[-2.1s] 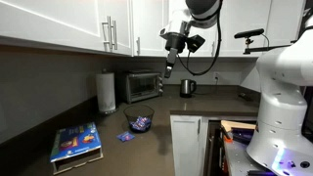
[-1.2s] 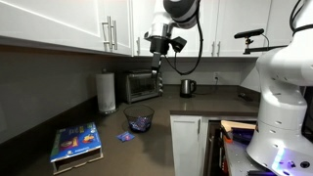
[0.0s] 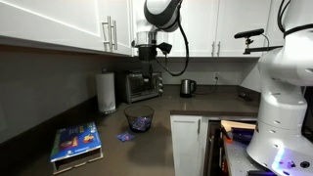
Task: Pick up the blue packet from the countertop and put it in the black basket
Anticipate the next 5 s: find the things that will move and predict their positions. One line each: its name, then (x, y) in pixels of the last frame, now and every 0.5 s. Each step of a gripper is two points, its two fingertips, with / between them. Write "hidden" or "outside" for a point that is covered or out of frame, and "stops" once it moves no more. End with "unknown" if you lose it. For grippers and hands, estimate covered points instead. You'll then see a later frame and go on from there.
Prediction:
gripper: (150, 85)/(147, 88) (151, 85)/(149, 88) (151, 85)/(149, 89) (150, 84)/(149, 88) (149, 86)/(147, 90) (143, 96)/(140, 101) (139, 110)/(135, 117) (130, 113)/(124, 122) (127, 118)/(121, 127) (128, 123)/(122, 133) (128, 125)/(122, 135)

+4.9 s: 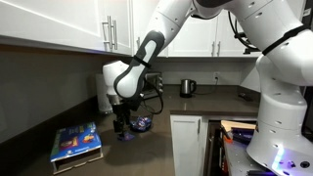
gripper: (128, 125)/(122, 136) (127, 125)/(122, 133) (127, 125)/(122, 136) (128, 125)/(122, 138) (131, 125)/(125, 138) (132, 126)/(126, 139) (130, 128)/(126, 140) (130, 133)/(127, 140) (129, 136)/(128, 138) (131, 137)/(131, 138) (135, 138)/(135, 138)

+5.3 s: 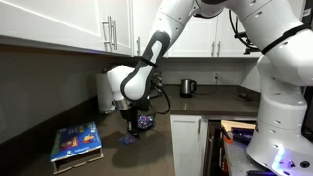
gripper: (138, 136)/(137, 137) (136, 130)/(135, 135) (133, 126)/(130, 136) (129, 130)/(126, 138) (131, 133)/(129, 139) (133, 137)/(132, 138) (133, 135)/(131, 141) (132, 134)/(129, 142) (131, 138)/(130, 141) (135, 141)/(134, 141) (140, 137)/(140, 137)

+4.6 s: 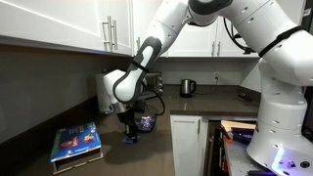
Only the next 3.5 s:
blue snack packet: (131, 139) (134, 136) (138, 134) (142, 135) (142, 126) (139, 109) (141, 105) (146, 122)
gripper: (136, 141)/(136, 141) (140, 135)/(140, 136) (144, 132)/(144, 133) (149, 134)/(149, 135) (150, 125)/(150, 125) (145, 110)/(145, 110) (145, 102)/(145, 103) (147, 101)/(143, 104)

